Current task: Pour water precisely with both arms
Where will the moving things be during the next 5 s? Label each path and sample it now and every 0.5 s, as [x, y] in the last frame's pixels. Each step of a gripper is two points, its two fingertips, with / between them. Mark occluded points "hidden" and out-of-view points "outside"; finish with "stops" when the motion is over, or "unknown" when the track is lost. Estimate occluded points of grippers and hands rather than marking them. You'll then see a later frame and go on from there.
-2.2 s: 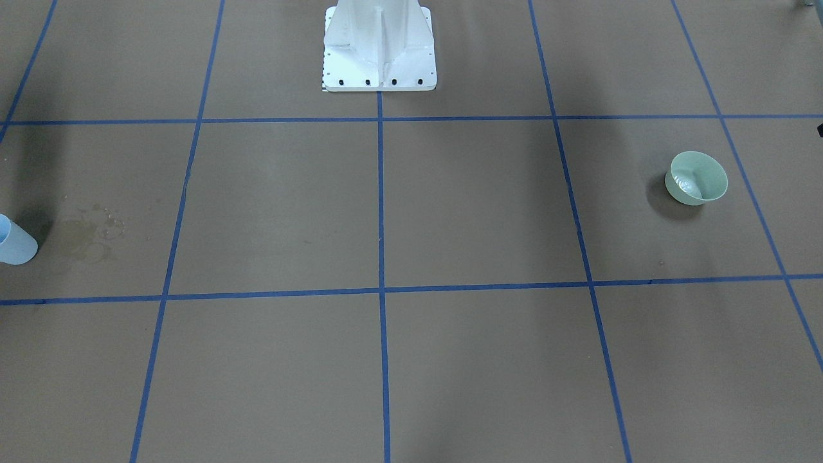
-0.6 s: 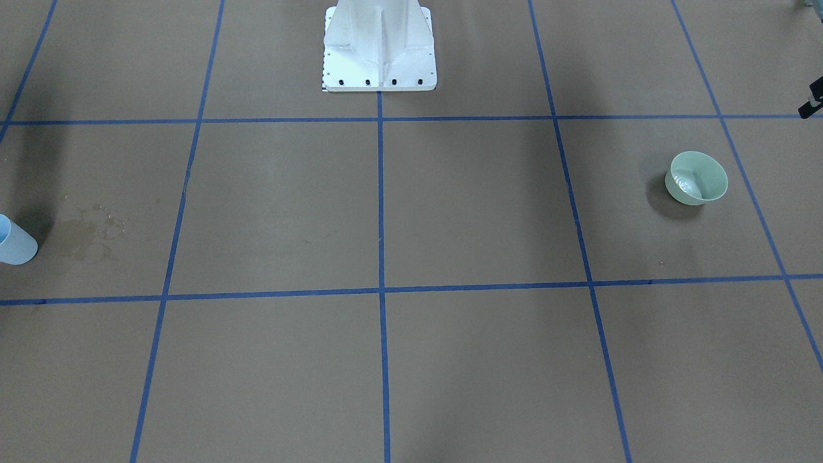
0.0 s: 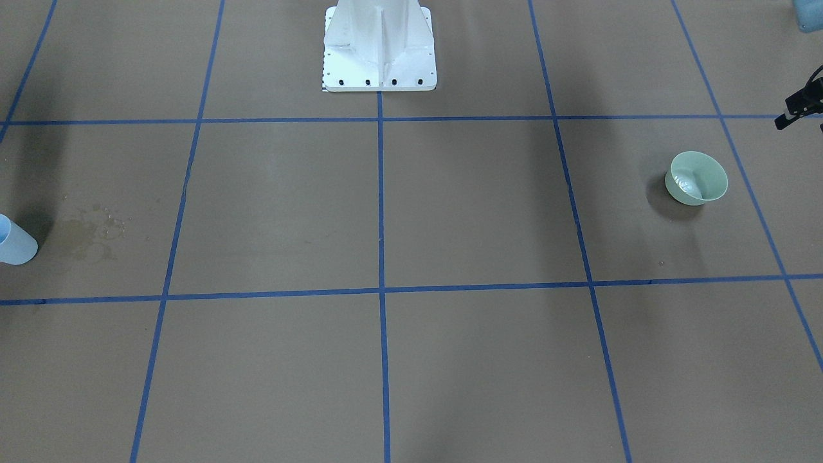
pale green bowl: [696, 177] [696, 177] [696, 177] [689, 179] [656, 184] [622, 190] [526, 194] [397, 198] [384, 220] [374, 242] [375, 242]
robot's left gripper: [821, 131]/[779, 126] [787, 158]/[748, 152] [752, 178]/[715, 173] [734, 184]/[708, 179] [706, 193]/[705, 193] [668, 195]/[667, 195] [538, 178]/[537, 178] [425, 191]/[423, 191] [408, 219]/[407, 220] [404, 233]/[403, 233] [422, 221]/[388, 228]

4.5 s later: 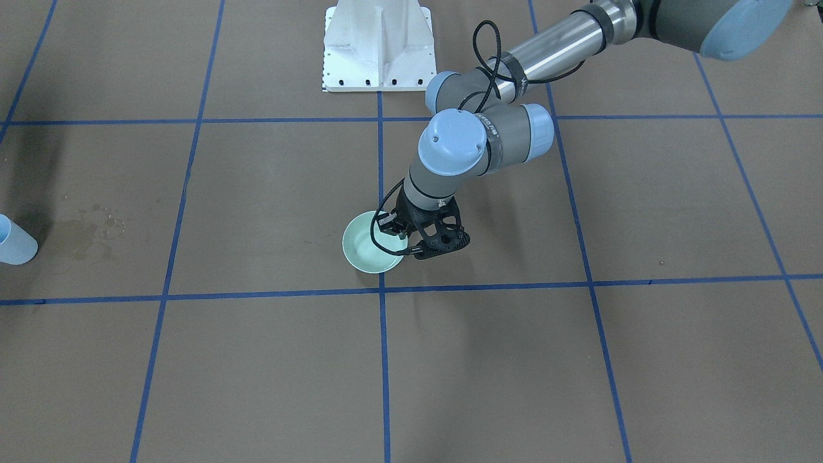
light blue cup: [8, 239] [8, 239] [8, 239] [8, 239] [8, 239] [8, 239] [8, 239] [8, 239] [8, 239] [8, 239] [33, 247]
robot's left gripper: [404, 233]/[403, 233] [422, 221]/[388, 228] [473, 185]/[431, 190] [486, 185]/[447, 194] stops
robot's right gripper: outside outside outside outside outside outside [15, 202]/outside [20, 218]/outside [26, 227]/outside [32, 231]/outside [37, 241]/[1, 262]

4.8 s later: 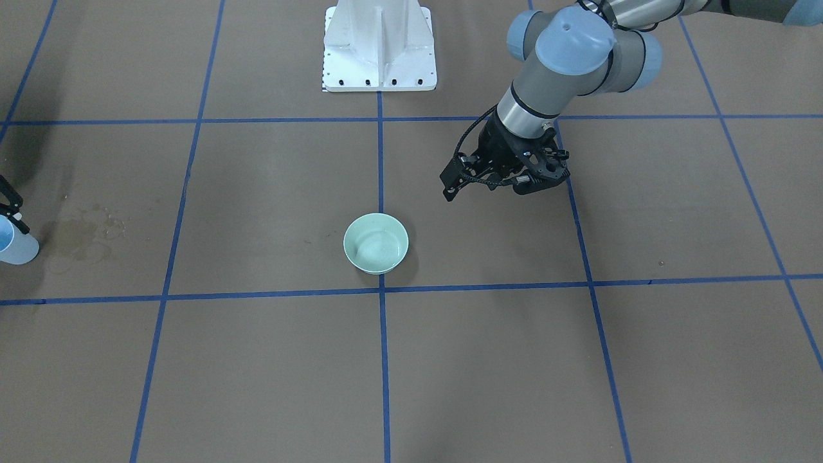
light blue cup: [8, 239] [65, 257] [123, 273] [191, 255] [258, 236] [313, 222] [320, 227] [327, 233] [328, 231] [326, 227] [325, 225]
robot's left gripper: [488, 187]/[449, 196] [510, 187]/[471, 196] [600, 193]/[557, 194] [630, 198]/[586, 196] stops
robot's right gripper: [31, 235]/outside [57, 261]/[21, 282] [155, 269]/[118, 290] [280, 238]/[245, 255] [316, 222]/[285, 233] [329, 221]/[302, 232] [335, 226]/[312, 239] [340, 228]/[322, 242] [336, 229]/[323, 244] [333, 222]/[327, 235] [331, 223]/[327, 235]

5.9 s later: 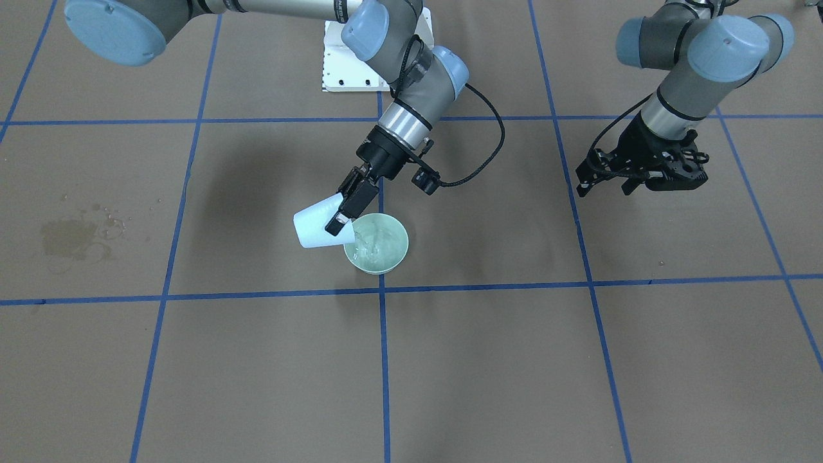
light blue cup: [324, 223] [328, 221] [273, 220] [178, 221] [83, 222] [39, 219] [46, 211] [53, 203] stops
robot's left gripper: [622, 192]/[581, 193] [620, 190]/[579, 191] [619, 189]/[578, 190] [619, 189]/[578, 190] [614, 183]/[574, 184] [610, 178]/[572, 182] stops
robot's right gripper: [327, 223]/[329, 234] [331, 225]/[332, 233] [322, 215]/[304, 220] [226, 213]/[184, 219] [108, 224]/[60, 231] [47, 228]/[6, 235] [66, 220]/[29, 227] [76, 206]/[40, 213] [77, 202]/[42, 209] stops

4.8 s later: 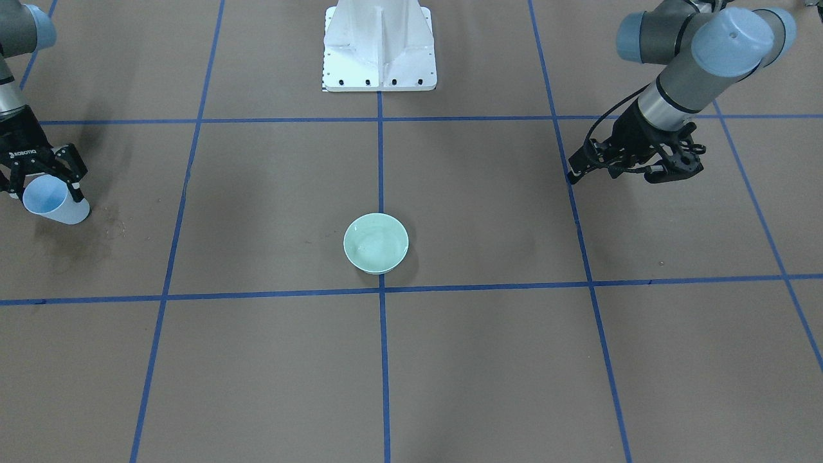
pale green bowl: [375, 243] [375, 243] [375, 243] [375, 243] [375, 243] [375, 243] [375, 243] [407, 227] [446, 208] [489, 190] [542, 176]
robot's left gripper: [609, 175]/[571, 180] [610, 175]/[571, 180] [607, 176]/[569, 181] [557, 181]/[520, 188] [477, 205]/[437, 213] [443, 220]/[401, 224] [428, 223]/[391, 227] [413, 227]/[400, 228] [416, 215]/[415, 215] [537, 183]/[536, 183] [640, 164]/[639, 164]
robot's right gripper: [81, 203]/[38, 210] [84, 200]/[36, 209] [74, 198]/[23, 206] [38, 207]/outside outside outside outside stops

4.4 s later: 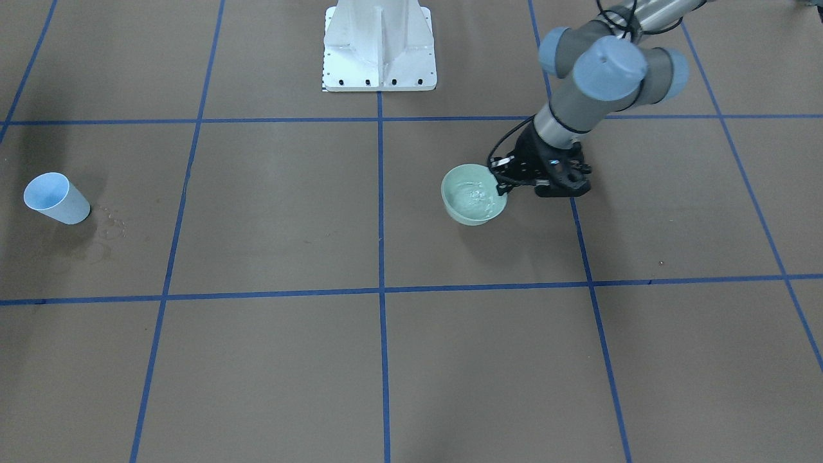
pale green bowl: [473, 194] [527, 180] [580, 166] [623, 155] stops
robot's left gripper: [498, 192]/[497, 192] [620, 167]/[619, 167] [653, 160]/[652, 160] [648, 156]/[647, 155] [646, 157]/[644, 156] [652, 155]/[632, 152] [708, 151]/[667, 143] outside/[798, 145] outside/[822, 141] outside/[821, 145] outside/[822, 149]

